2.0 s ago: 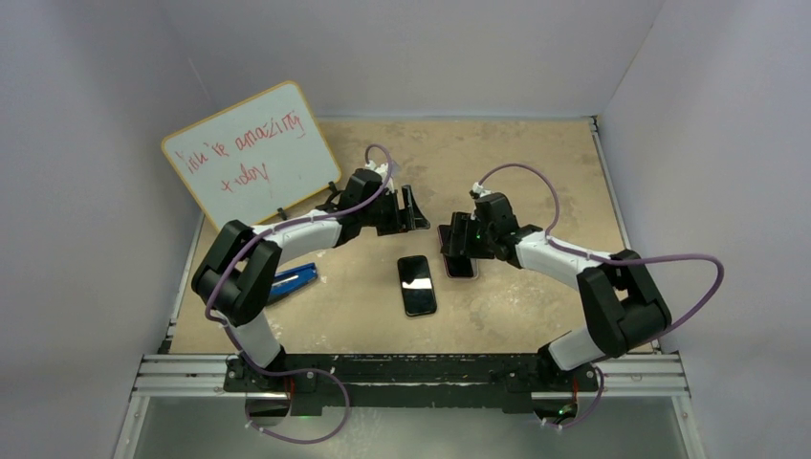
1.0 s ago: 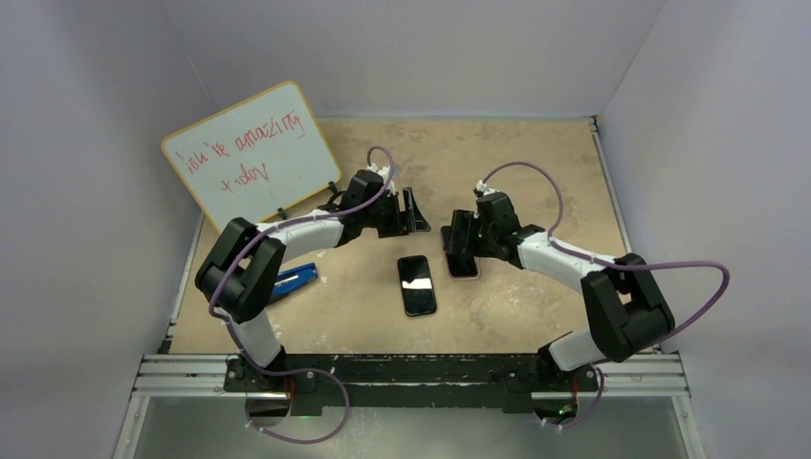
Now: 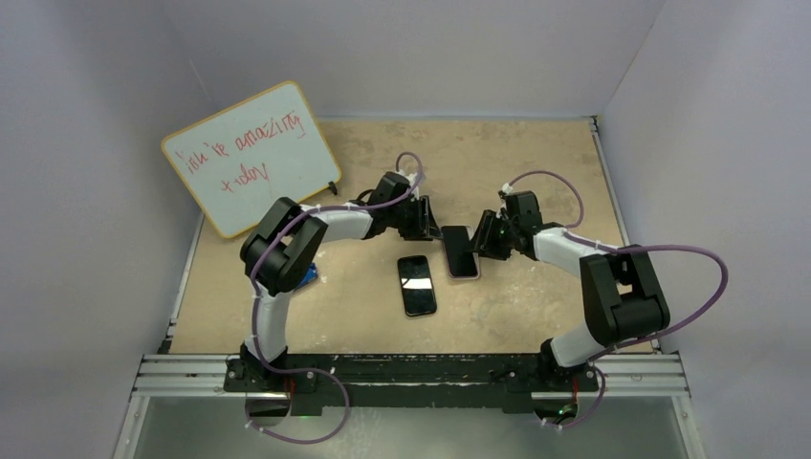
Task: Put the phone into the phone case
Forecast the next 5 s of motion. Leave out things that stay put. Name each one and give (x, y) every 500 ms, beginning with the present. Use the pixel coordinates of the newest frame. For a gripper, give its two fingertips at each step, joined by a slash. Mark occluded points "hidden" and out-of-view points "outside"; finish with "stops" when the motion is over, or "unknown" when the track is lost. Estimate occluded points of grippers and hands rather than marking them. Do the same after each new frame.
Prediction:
black phone in pink case: (460, 252) (460, 252) (459, 252) (457, 252) (453, 254) (449, 252) (447, 248) (447, 226) (438, 227) (430, 232) (430, 235)
robot's left gripper: (433, 237)/(442, 236) (442, 239)/(446, 238) (443, 238)/(450, 237) (444, 245)/(448, 245) (441, 245)/(445, 244) (438, 245)/(442, 244) (435, 245)/(444, 243) (411, 214)/(434, 211) (410, 215)/(423, 215) (417, 216)/(415, 217) (415, 217)/(414, 217)
robot's right gripper: (467, 248)/(479, 252) (465, 247)/(473, 250) (465, 247)/(472, 250) (461, 249)/(470, 253) (459, 247)/(464, 253) (453, 243)/(456, 249) (454, 243)/(454, 243) (455, 223)/(455, 223) (446, 223)/(446, 223) (438, 226)/(438, 226) (438, 228)/(438, 228)

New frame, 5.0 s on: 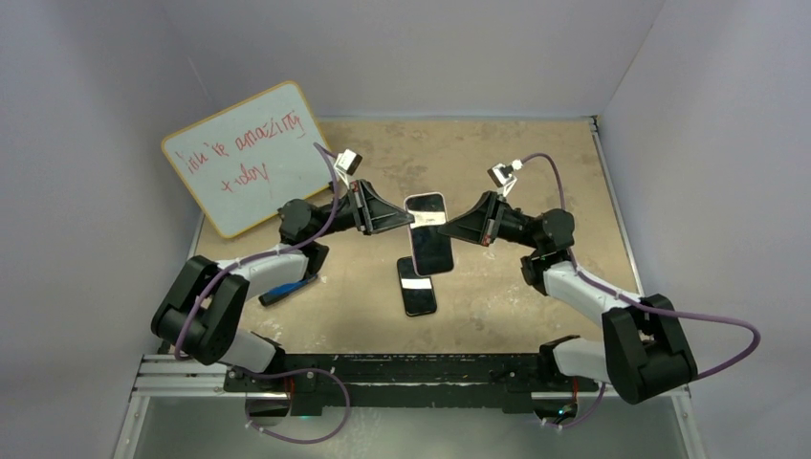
black phone in pink case: (430, 235) (428, 228) (433, 207) (434, 211) (430, 221) (422, 231) (422, 225) (419, 220) (419, 225) (419, 229) (420, 231)
robot's left gripper: (415, 217)/(414, 216) (413, 219)/(415, 217) (417, 238)/(418, 235) (420, 242)/(421, 242) (409, 235)/(415, 232) (417, 223)/(417, 222) (416, 215)/(416, 214) (412, 211)/(413, 210) (414, 223)/(415, 223) (415, 230)/(416, 230) (409, 242)/(412, 241)
robot's right gripper: (438, 228)/(438, 228) (437, 225)/(437, 225) (442, 202)/(442, 202) (442, 211)/(443, 212) (439, 217)/(440, 218) (429, 228)/(429, 228) (431, 239)/(435, 242) (433, 244)/(433, 245) (431, 238)/(436, 243) (429, 237)/(429, 237) (430, 229)/(430, 229)

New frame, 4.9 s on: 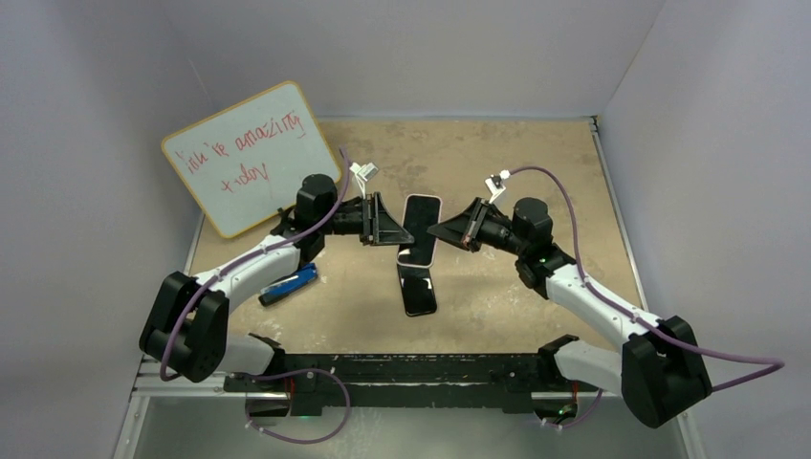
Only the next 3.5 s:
black phone in pink case: (419, 231) (421, 233) (427, 249) (448, 263) (461, 278) (466, 283) stops
robot's left gripper: (410, 240)/(413, 239) (408, 253)/(409, 252) (396, 257)/(413, 255) (371, 231)/(399, 236) (359, 231)/(391, 234) (350, 225)/(384, 228) (338, 211)/(374, 212) (334, 196)/(368, 198)
robot's right gripper: (430, 229)/(430, 229) (432, 232)/(432, 232) (434, 243)/(434, 243) (465, 259)/(465, 259) (466, 272)/(472, 274) (465, 254)/(494, 263) (491, 215)/(523, 223) (497, 208)/(529, 216)

